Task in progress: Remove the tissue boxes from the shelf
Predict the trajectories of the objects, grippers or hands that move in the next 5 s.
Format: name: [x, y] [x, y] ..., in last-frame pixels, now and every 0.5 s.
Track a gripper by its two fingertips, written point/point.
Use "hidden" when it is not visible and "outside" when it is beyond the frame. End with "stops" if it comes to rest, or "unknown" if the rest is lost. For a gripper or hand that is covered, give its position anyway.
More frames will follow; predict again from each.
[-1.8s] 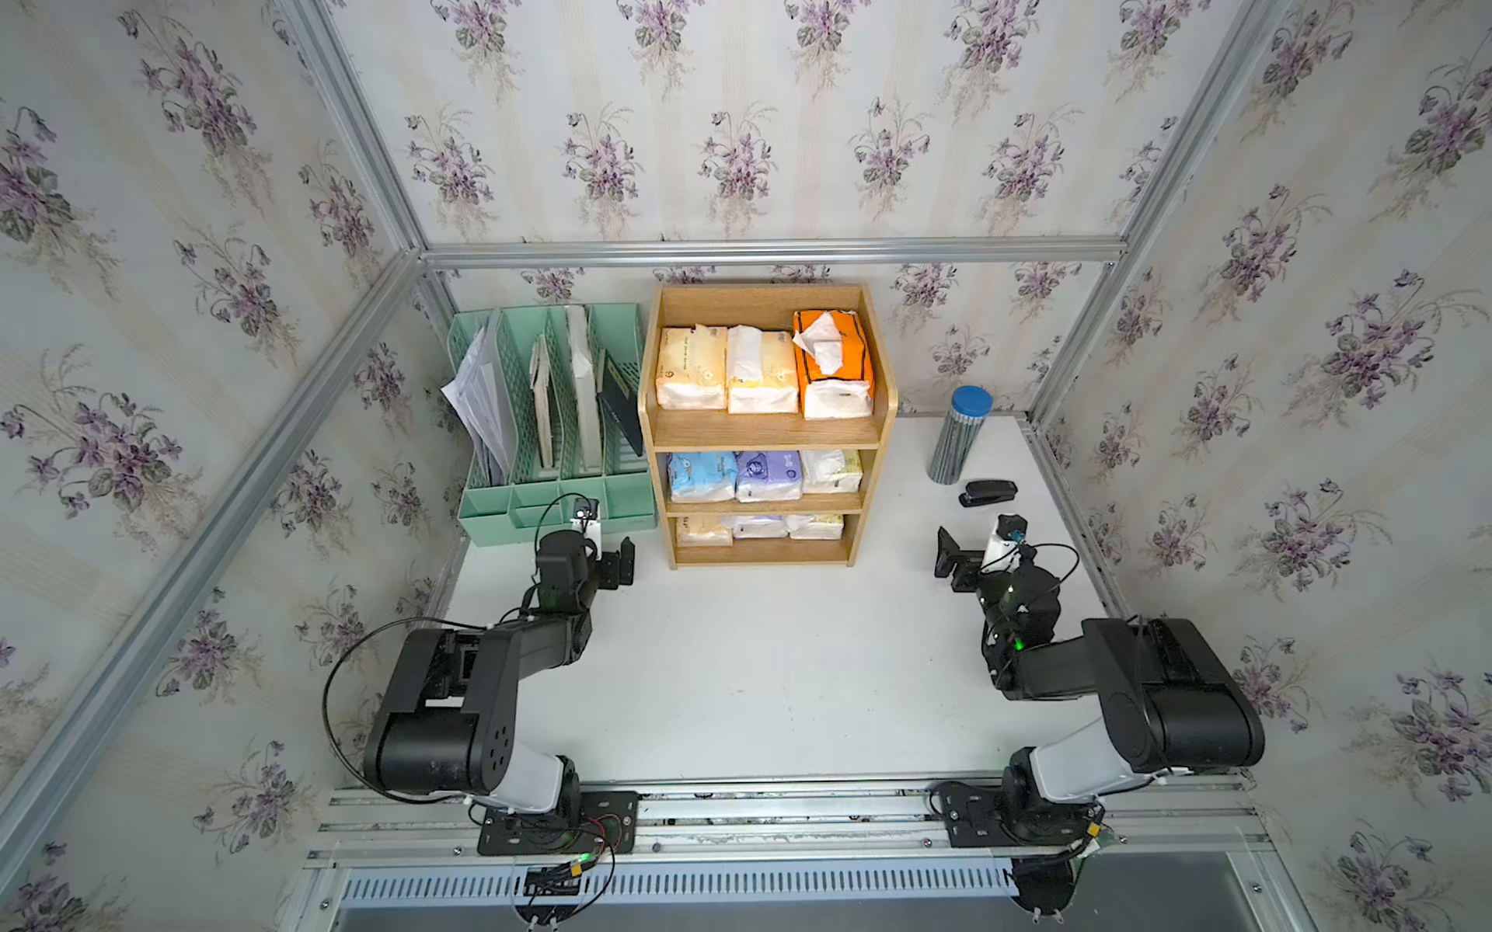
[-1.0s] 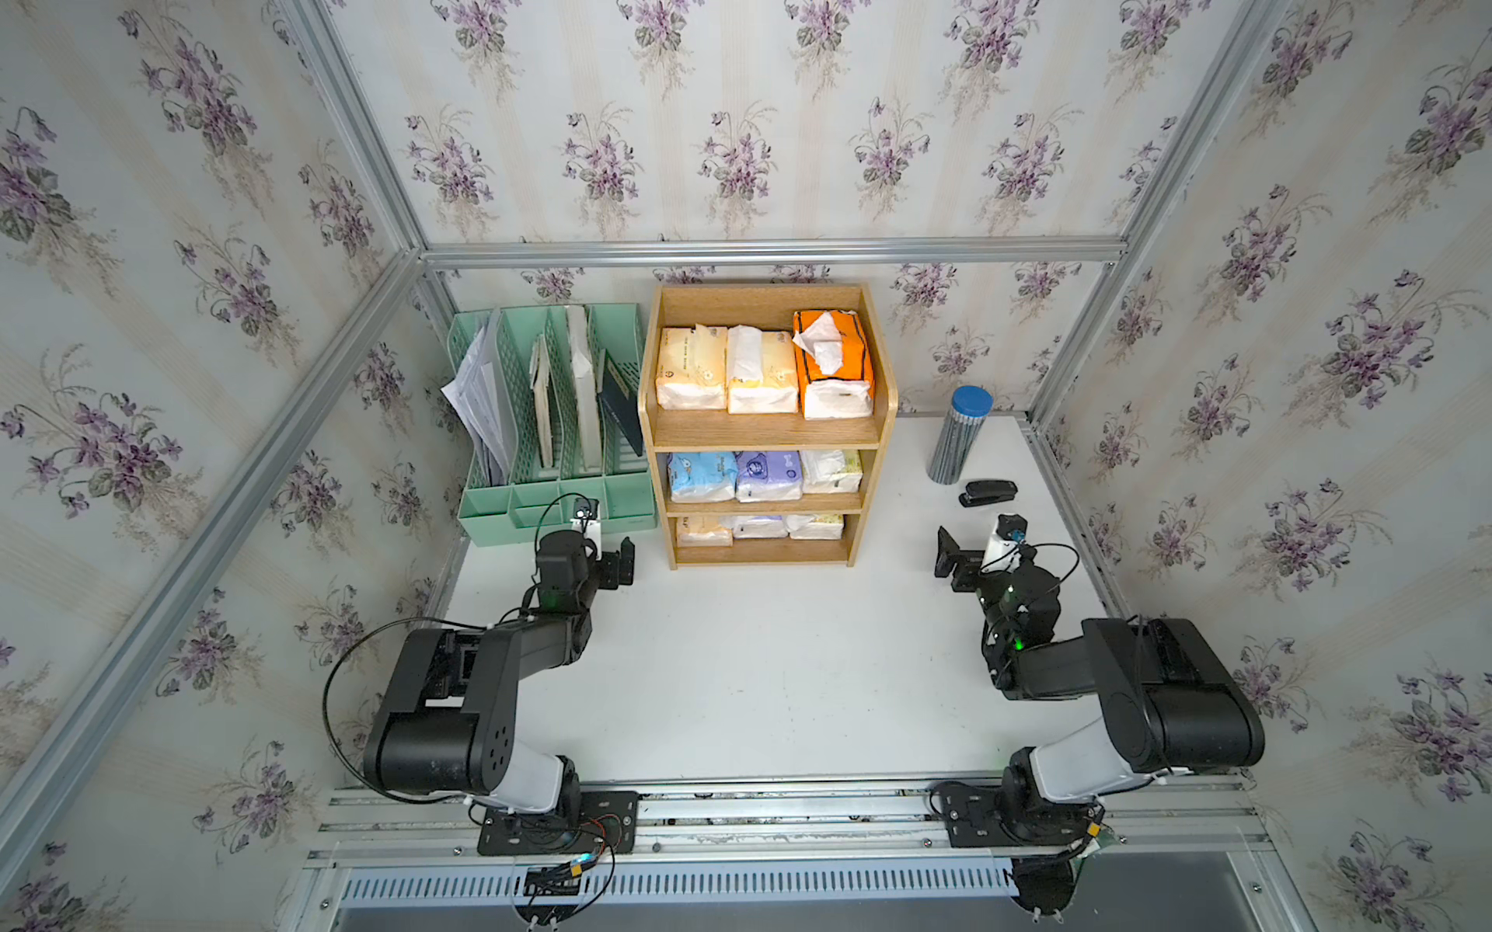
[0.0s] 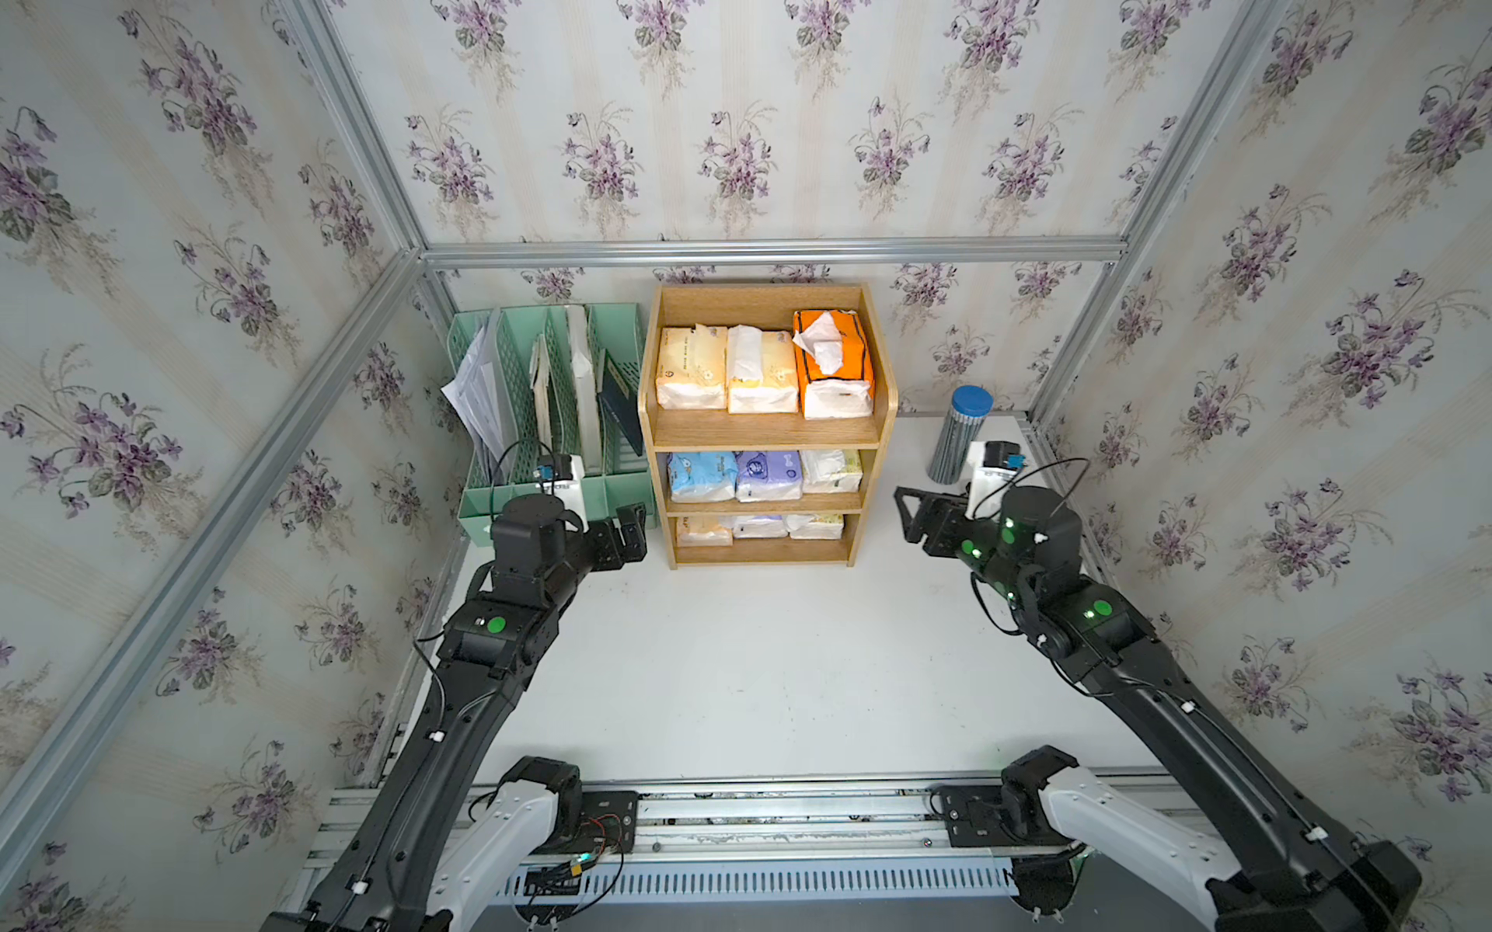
orange tissue pack: [832, 363] [832, 363] [832, 363] [832, 358] [832, 353] [832, 350] [838, 353] [850, 349] [831, 417] [777, 541] [747, 633]
robot's left gripper: [581, 514]/[643, 507] [610, 509]/[670, 508] [620, 511]/[680, 512] [627, 512]/[686, 514] [636, 513]/[693, 516] [638, 516]/[695, 520] [644, 516]/[700, 520] [647, 510]/[705, 515] [613, 518]/[677, 520] [575, 551]/[641, 549] [577, 622]/[638, 612]
robot's right gripper: [900, 491]/[942, 497] [800, 440]/[847, 445] [812, 385]/[860, 402] [819, 372]/[866, 396] [808, 374]/[853, 400] [835, 380]/[845, 385] [847, 379]/[849, 380] [874, 373]/[876, 373] [871, 426]/[874, 426] [811, 547]/[813, 545] [785, 666]/[787, 664]

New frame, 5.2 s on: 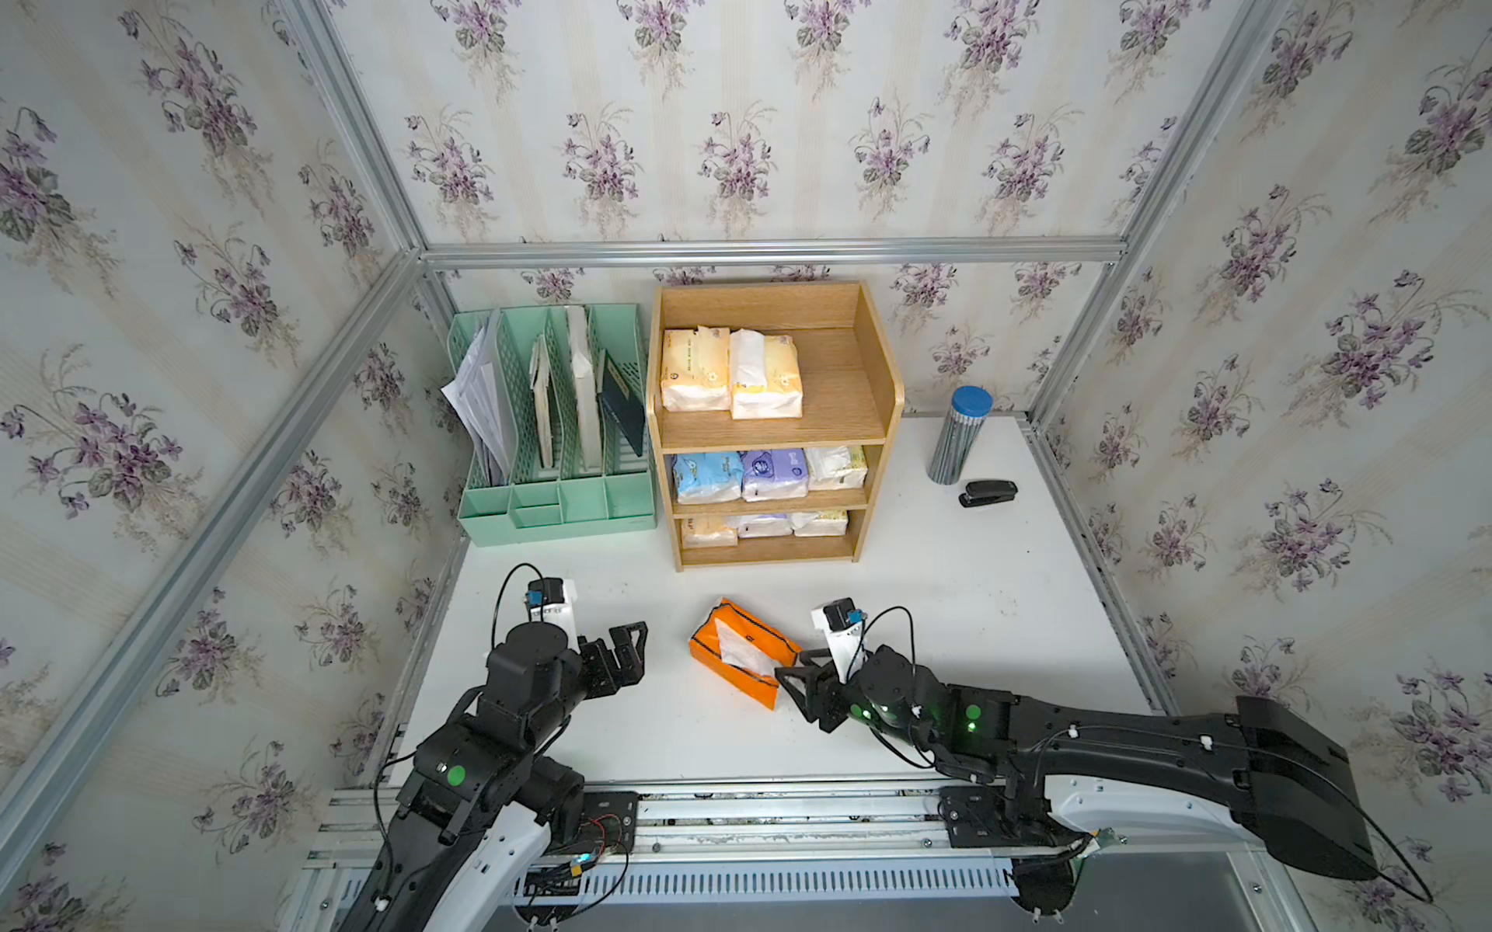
robot's left gripper: [587, 639]/[645, 626] [626, 669]/[676, 655] [652, 669]/[701, 663] [650, 664]/[699, 653] [657, 642]/[708, 631] [672, 556]/[728, 558] [682, 461]/[745, 474] [675, 450]/[735, 460] [668, 467]/[728, 478] [658, 478]/[719, 490] [654, 503]/[712, 512]
robot's right gripper: [777, 671]/[800, 656] [827, 615]/[857, 613] [777, 639]/[802, 638] [739, 672]/[764, 671] [751, 650]/[776, 651] [800, 522]/[832, 520] [802, 396]/[839, 402] [787, 364]/[824, 371] [773, 371]/[808, 377] [776, 376]/[789, 378] [809, 380]/[813, 380]

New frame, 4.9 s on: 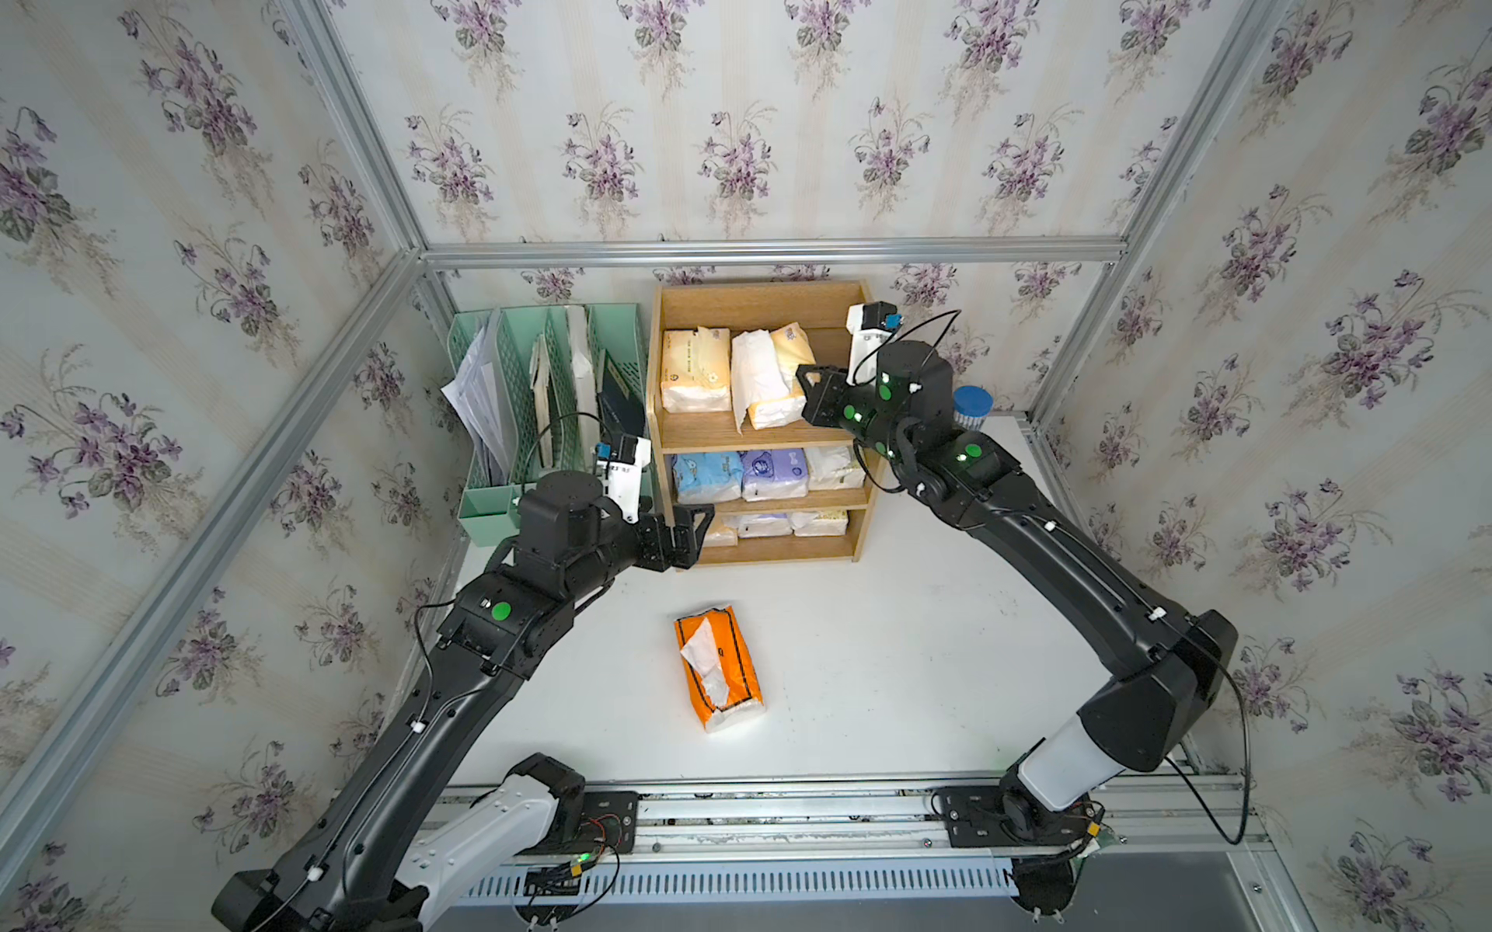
orange tissue pack: [720, 666] [720, 666] [720, 666] [720, 666] [720, 666] [720, 666] [718, 666] [687, 659] stops
yellow tissue pack with white tissue: [776, 377] [807, 461] [795, 610] [802, 676] [802, 680] [796, 680] [786, 680] [756, 680] stops
robot's left gripper: [652, 500]/[712, 509] [656, 548]/[712, 554] [655, 621]/[709, 622] [654, 653]/[707, 649] [657, 647]/[710, 642] [652, 642]/[707, 641] [652, 656]/[707, 656] [632, 654]/[689, 652] [617, 577]/[682, 580] [625, 514]/[686, 514] [643, 523]/[700, 523]
robot's right gripper: [800, 369]/[804, 370] [844, 451]/[848, 451] [838, 592]/[841, 591] [839, 662]/[842, 661] [823, 673]/[843, 671] [834, 641]/[858, 640] [817, 681]/[834, 681] [765, 679]/[783, 677] [772, 563]/[800, 556] [734, 397]/[764, 395] [690, 371]/[722, 370]

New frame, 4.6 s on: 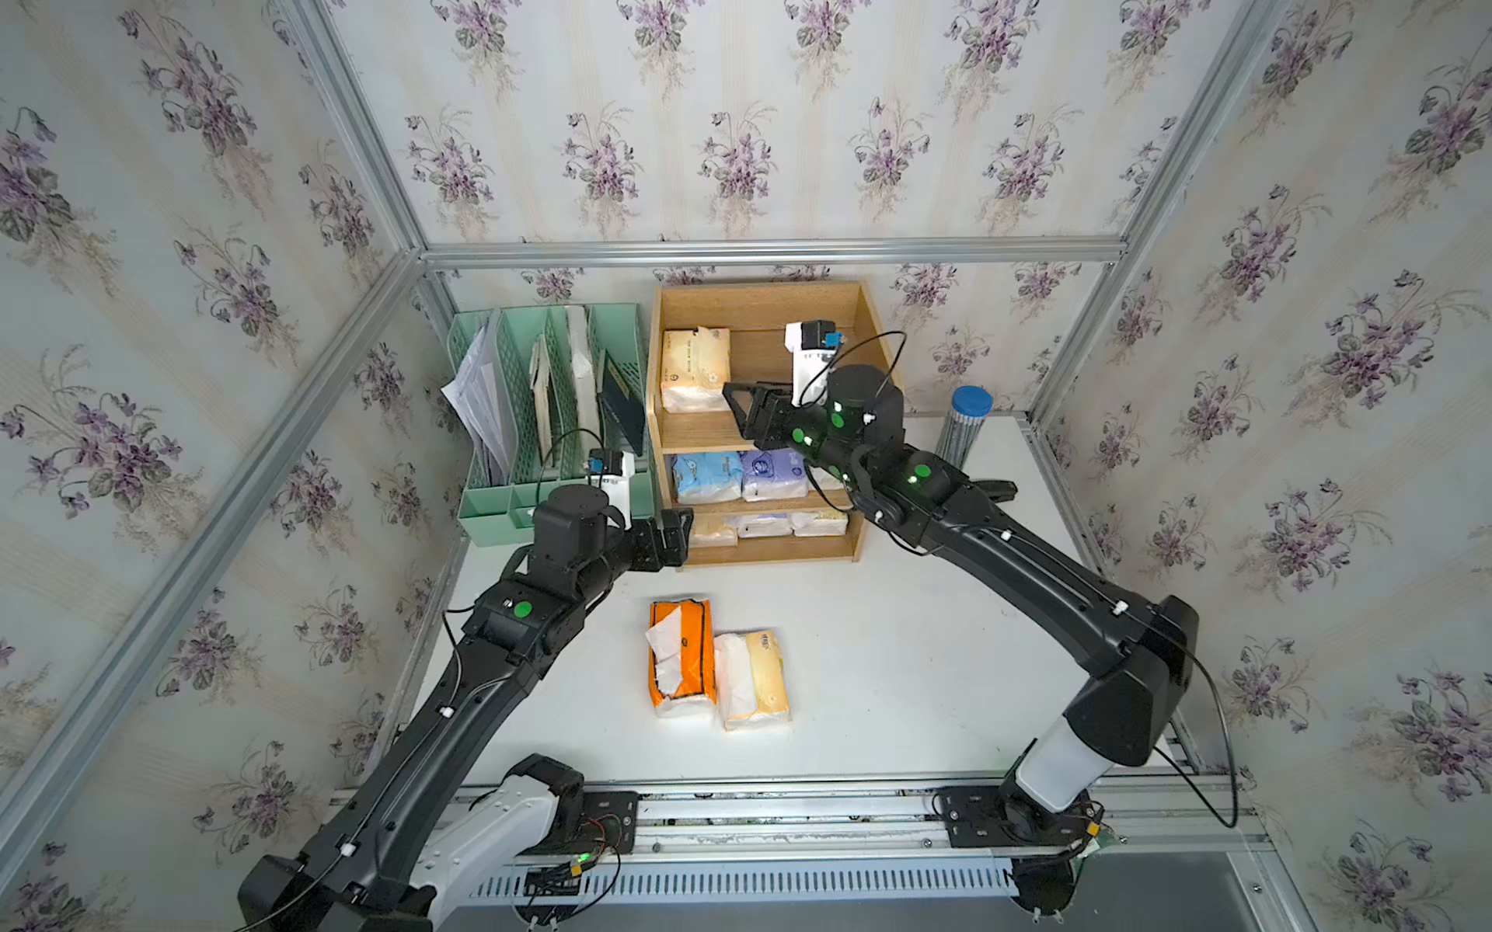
orange tissue pack: [681, 657] [681, 657] [681, 657] [681, 657] [681, 657] [681, 657] [681, 657] [681, 657] [681, 657] [681, 657] [626, 643]
yellow tissue pack with white tissue: [751, 680] [751, 680] [751, 680] [751, 680] [751, 680] [751, 680] [751, 680] [751, 680] [751, 680] [751, 680] [687, 676]
yellow tissue pack: [695, 368] [695, 366] [695, 364] [711, 381] [772, 447] [825, 589] [832, 659] [830, 664] [820, 664] [818, 664] [756, 662]
robot's left gripper: [630, 512]/[690, 513] [641, 526]/[698, 527] [633, 546]/[690, 547] [632, 543]/[689, 542] [645, 559]/[700, 560] [679, 581]/[733, 591] [641, 610]/[700, 615] [617, 631]/[678, 632] [624, 637]/[684, 632] [629, 639]/[689, 635] [615, 626]/[677, 622]
robot's right gripper: [724, 388]/[755, 387] [684, 371]/[716, 369] [697, 368]/[702, 368] [719, 365]/[721, 364] [794, 448]/[796, 447] [844, 576]/[845, 575] [856, 658]/[860, 656] [860, 643]/[883, 642] [827, 671]/[846, 669] [830, 686]/[851, 682] [759, 685]/[777, 680]

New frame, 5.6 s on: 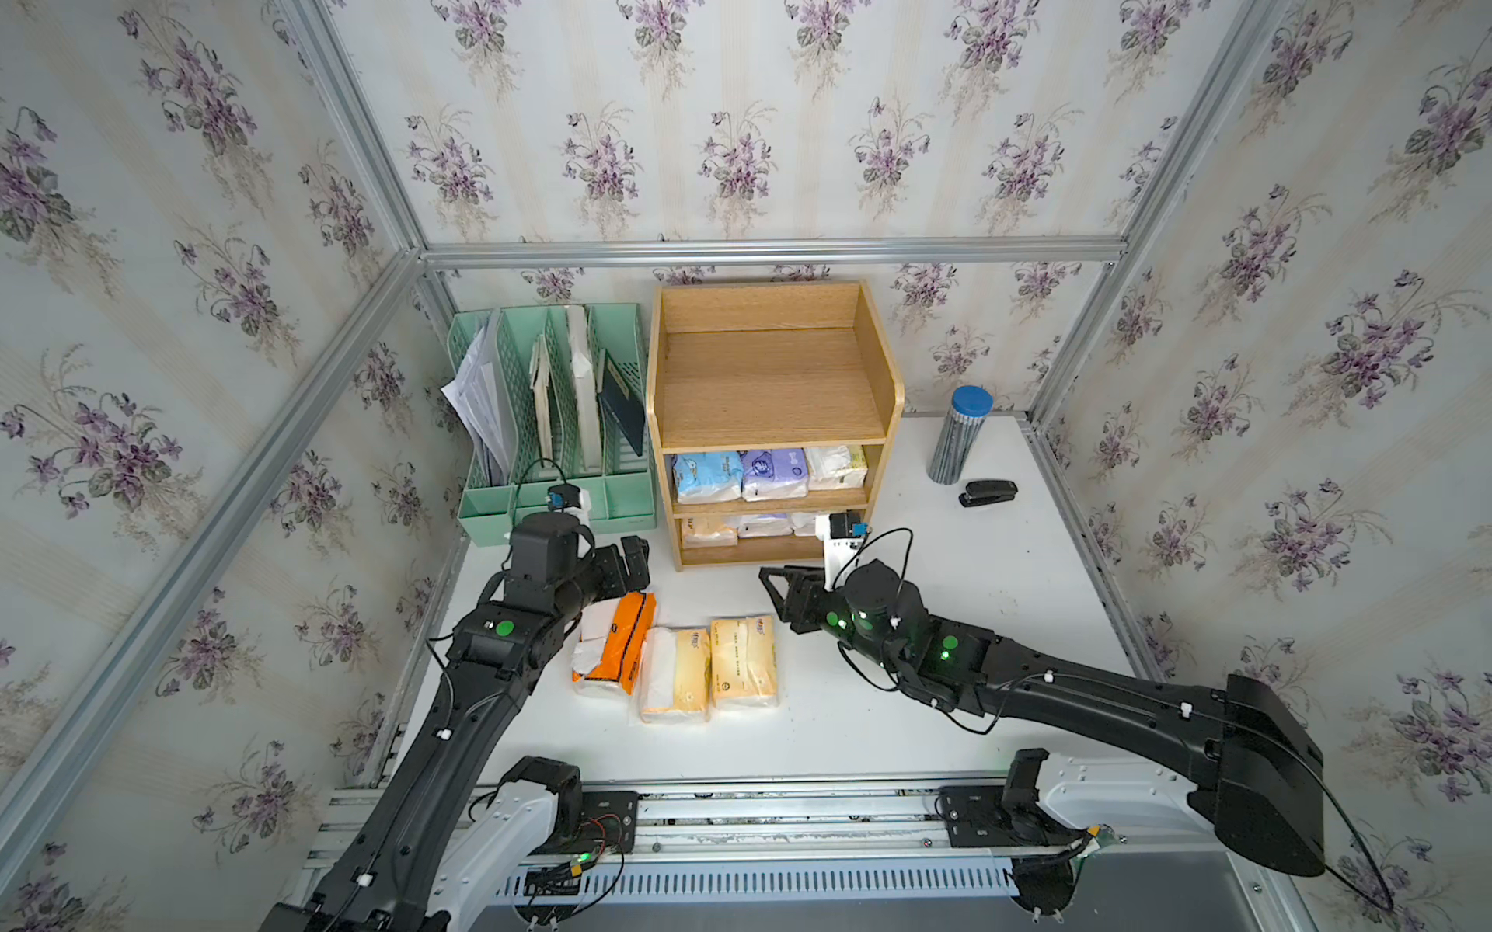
robot's left gripper: [585, 557]/[645, 546] [618, 535]/[668, 527] [630, 528]/[677, 523] [631, 533]/[678, 529] [629, 545]/[676, 542] [629, 546]/[675, 541] [639, 545]/[684, 539] [641, 556]/[684, 550] stops
robot's right gripper: [762, 572]/[784, 570] [775, 496]/[794, 504] [729, 484]/[745, 495] [715, 481]/[731, 494] [721, 488]/[723, 489] [718, 513]/[719, 514] [714, 502]/[742, 513] [707, 499]/[734, 510] [716, 492]/[745, 505] [712, 486]/[737, 497] [729, 500]/[730, 501]

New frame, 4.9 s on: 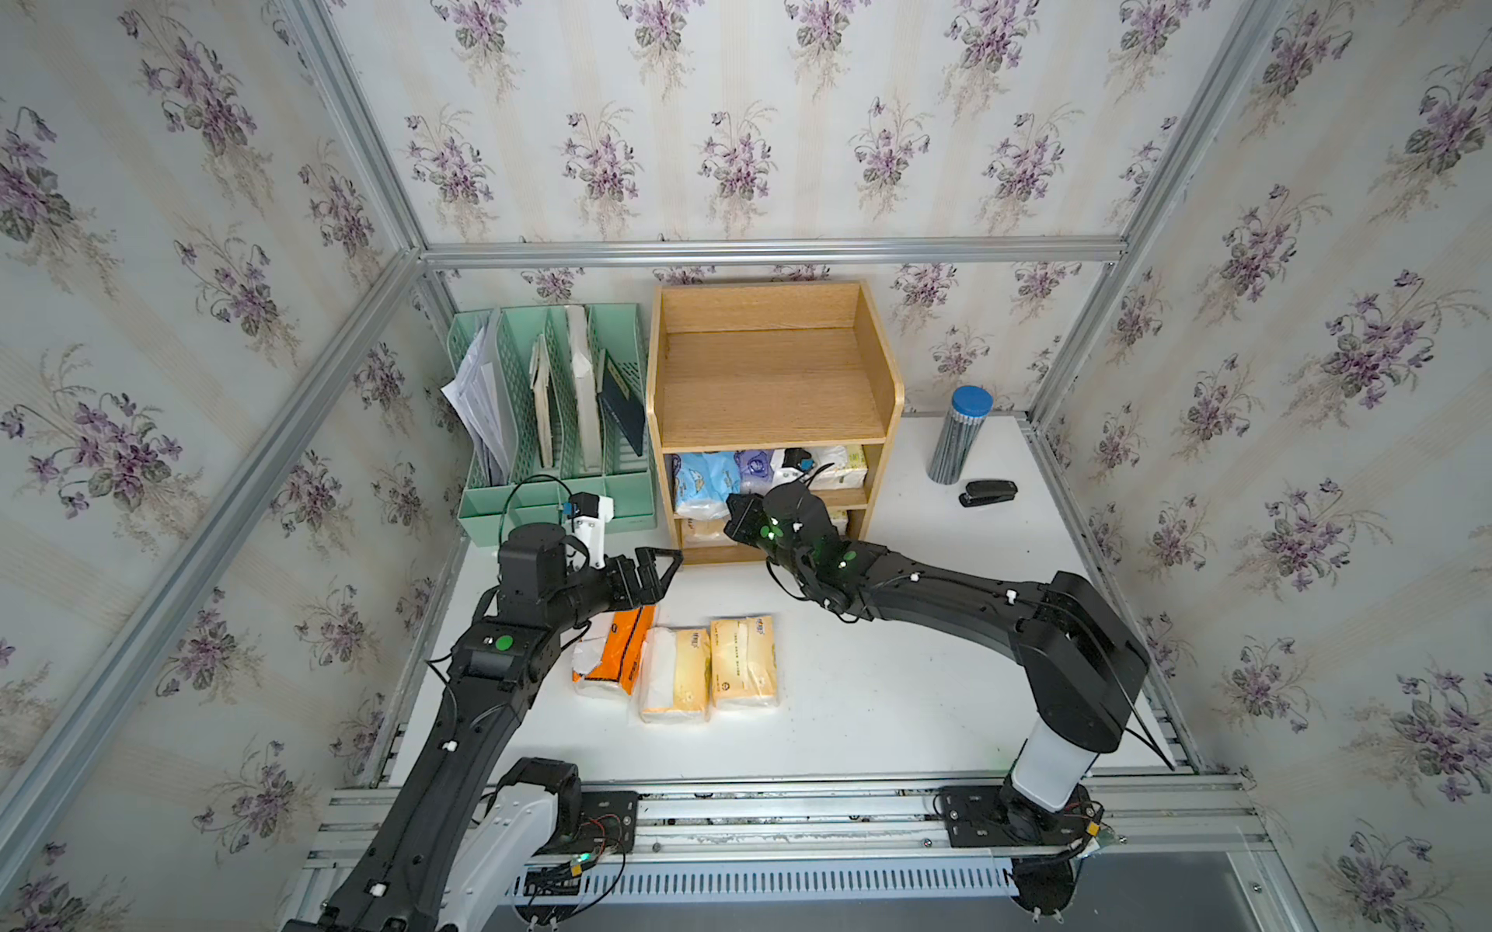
blue tissue pack: [706, 480] [708, 493] [711, 510] [709, 520] [704, 523] [700, 528] [693, 553] [713, 586] [792, 605] [825, 622] [828, 637]
robot's left gripper: [634, 562]/[680, 556] [642, 566]/[684, 555] [672, 561]/[711, 548] [680, 544]/[716, 532] [695, 534]/[710, 529] [692, 533]/[698, 532] [681, 562]/[687, 561] [705, 598]/[711, 597] [796, 611]/[803, 612] [790, 632]/[815, 634] [741, 568]/[802, 571]
robot's right gripper: [729, 499]/[730, 499] [734, 516]/[736, 517] [739, 538]/[740, 538] [734, 552]/[736, 552] [725, 559]/[726, 559] [719, 560]/[720, 559] [709, 588]/[710, 587] [742, 622]/[744, 621] [830, 643]/[831, 642] [864, 680]/[866, 680] [863, 634]/[901, 634]

